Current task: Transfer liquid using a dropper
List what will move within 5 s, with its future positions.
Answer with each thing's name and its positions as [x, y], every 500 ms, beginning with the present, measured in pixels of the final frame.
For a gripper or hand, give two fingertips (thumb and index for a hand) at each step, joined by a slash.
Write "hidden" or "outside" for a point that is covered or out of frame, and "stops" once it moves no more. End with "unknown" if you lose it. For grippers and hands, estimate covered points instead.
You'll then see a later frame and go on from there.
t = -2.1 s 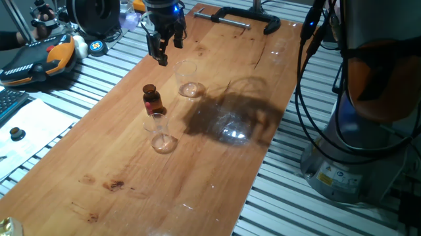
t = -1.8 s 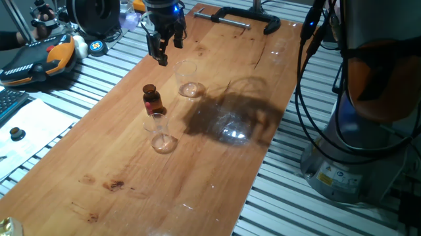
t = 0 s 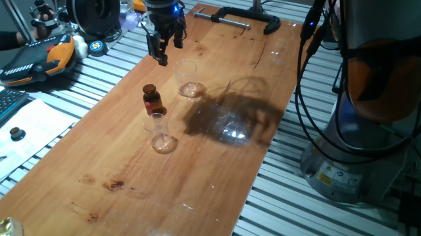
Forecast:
human hand: [43, 17]/[49, 12] [43, 17]/[49, 12] [43, 17]/[49, 12] [43, 17]/[49, 13] [43, 17]/[49, 13] [43, 16]/[49, 12] [42, 14]/[49, 9] outside outside outside [29, 4]/[35, 2]
gripper: [163, 64]/[179, 47] [163, 64]/[179, 47] [163, 64]/[179, 47] [167, 64]/[177, 51] [172, 62]/[174, 57] [173, 59]/[173, 59] [173, 59]/[173, 59] [173, 59]/[173, 59] [173, 60]/[173, 60] [152, 64]/[152, 64] [141, 79]/[142, 78]

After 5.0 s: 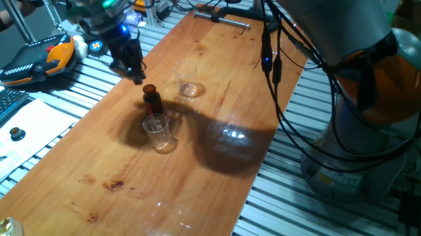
gripper: [141, 79]/[142, 78] [138, 91]/[142, 84] [141, 101]/[146, 94] [144, 110]/[149, 102] [144, 112]/[149, 104] [145, 113]/[149, 106] [145, 112]/[148, 107] [146, 112]/[147, 109] [146, 111]/[147, 110] [146, 110]/[146, 109] [145, 105]/[145, 105]

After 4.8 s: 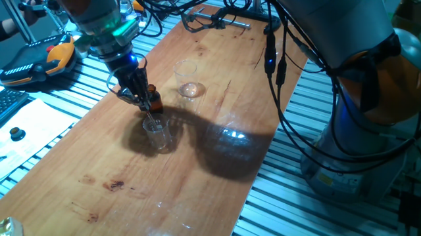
glass dropper with red bulb: [154, 122] [152, 113] [149, 95] [147, 82] [145, 77] [144, 73] [144, 69] [143, 69] [142, 71] [143, 75] [145, 83]
gripper: [145, 108]/[146, 107] [144, 99]/[144, 99] [142, 80]/[142, 80] [141, 67]/[141, 66] [139, 59]/[140, 59] [140, 56]/[140, 56] [140, 55]/[141, 55] [140, 55]/[140, 55] [140, 58]/[140, 58] [141, 64]/[141, 63] [143, 71]/[143, 71]

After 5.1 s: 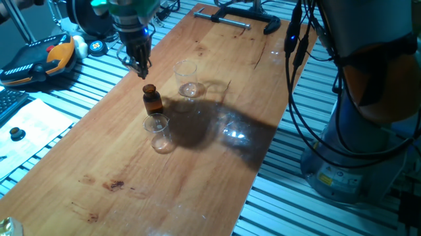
glass dropper with red bulb: [145, 85] [147, 90] [148, 92] [148, 93] [150, 93] stops
gripper: [143, 73]/[143, 73] [144, 80]/[145, 80] [145, 84]/[146, 83] [145, 85]/[145, 85] [145, 86]/[147, 83] [144, 87]/[147, 81] [144, 89]/[148, 83] [142, 85]/[145, 79] [144, 83]/[147, 77] [147, 86]/[149, 80] [148, 88]/[151, 82]

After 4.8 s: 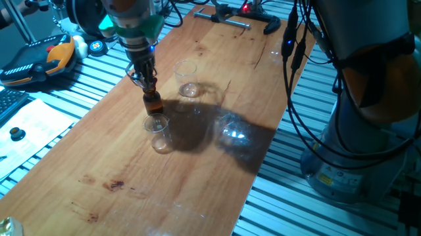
glass dropper with red bulb: [153, 93] [153, 93] [153, 93] [152, 93] [152, 93] [152, 92] [151, 87] [151, 79] [152, 72] [154, 68] [157, 64]
gripper: [147, 88]/[150, 82] [149, 88]/[152, 82] [150, 87]/[152, 83] [150, 88]/[152, 84] [151, 88]/[151, 86] [150, 87]/[151, 85] [149, 83]/[150, 80] [148, 73]/[149, 71] [149, 64]/[150, 62] [150, 56]/[152, 54] [156, 53]/[157, 50]

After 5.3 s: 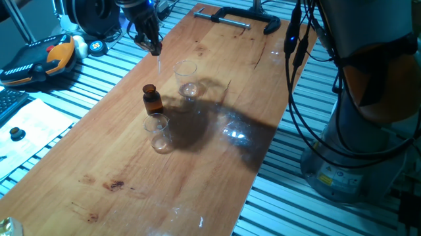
glass dropper with red bulb: [159, 62] [159, 62] [159, 62] [160, 61] [165, 56] [173, 53] [175, 57] [177, 62] [180, 69] [182, 73] [183, 77]
gripper: [157, 53]/[158, 50] [157, 53]/[157, 51] [157, 53]/[158, 51] [157, 53]/[158, 51] [162, 46]/[163, 44] [173, 40]/[174, 38] [175, 44]/[176, 42] [175, 52]/[175, 50] [177, 58]/[178, 56] [179, 64]/[180, 62] [180, 68]/[181, 66]

